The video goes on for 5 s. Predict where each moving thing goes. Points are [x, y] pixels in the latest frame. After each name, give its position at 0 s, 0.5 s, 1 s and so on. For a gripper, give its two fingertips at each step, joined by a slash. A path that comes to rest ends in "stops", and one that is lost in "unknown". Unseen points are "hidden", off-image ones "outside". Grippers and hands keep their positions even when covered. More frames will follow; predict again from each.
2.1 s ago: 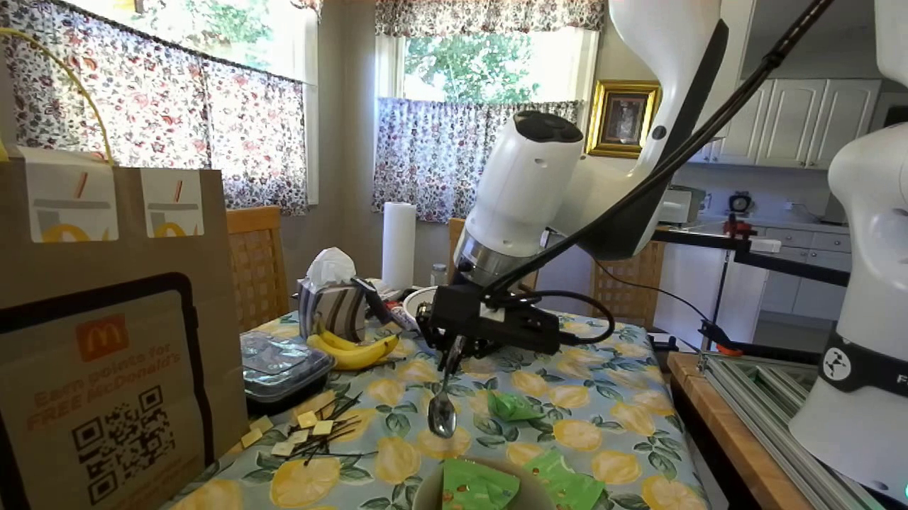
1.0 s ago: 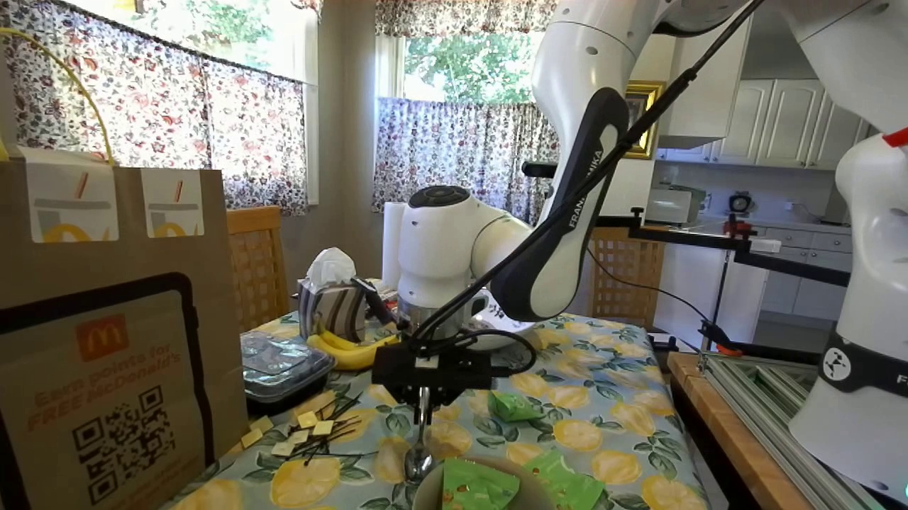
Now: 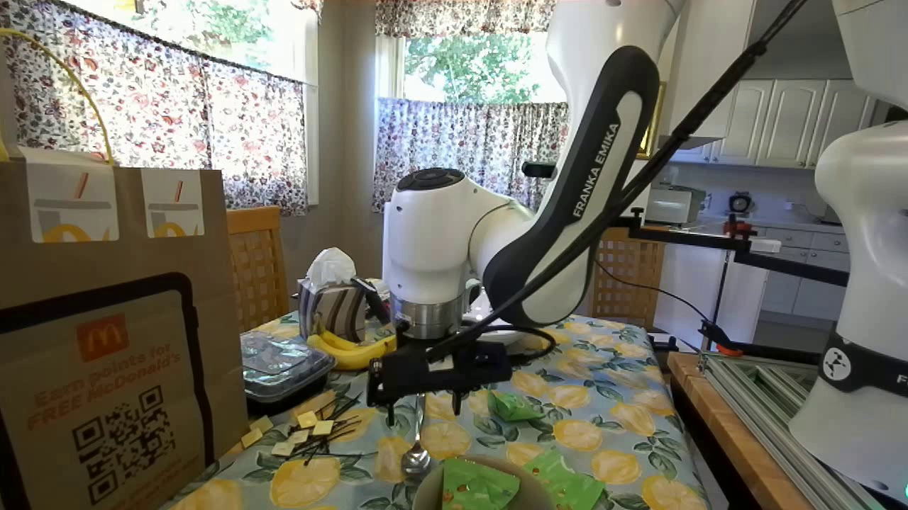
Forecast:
gripper: [452, 409]/[392, 419] [456, 412]/[392, 434] [471, 417]/[420, 462] [463, 415]/[434, 476] [456, 431]/[447, 504] [456, 441]/outside [463, 454]/outside [465, 458]/outside [464, 469]/[464, 495] [467, 479]/[468, 506] [467, 490]/[467, 491]

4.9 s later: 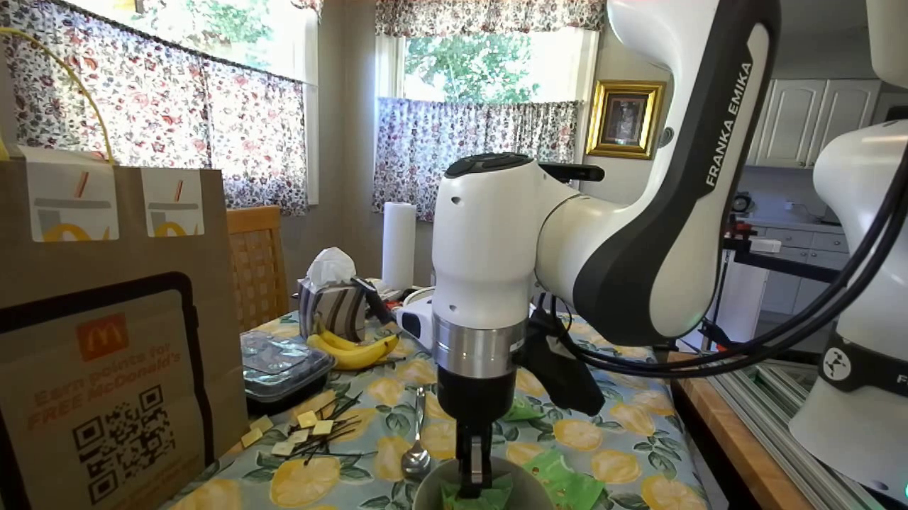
green snack packet: [477, 496] [459, 484] [447, 452] [466, 407] [481, 408] [479, 422] [478, 431] stops
gripper: [467, 491]/[467, 491] [450, 458]/[450, 459] [443, 414]/[443, 415] [466, 368]/[466, 368] [480, 380]/[479, 380] [476, 401]/[474, 404] [478, 383]/[464, 409] [486, 358]/[462, 395] [517, 357]/[502, 393] [530, 344]/[516, 376] [558, 306]/[551, 338]

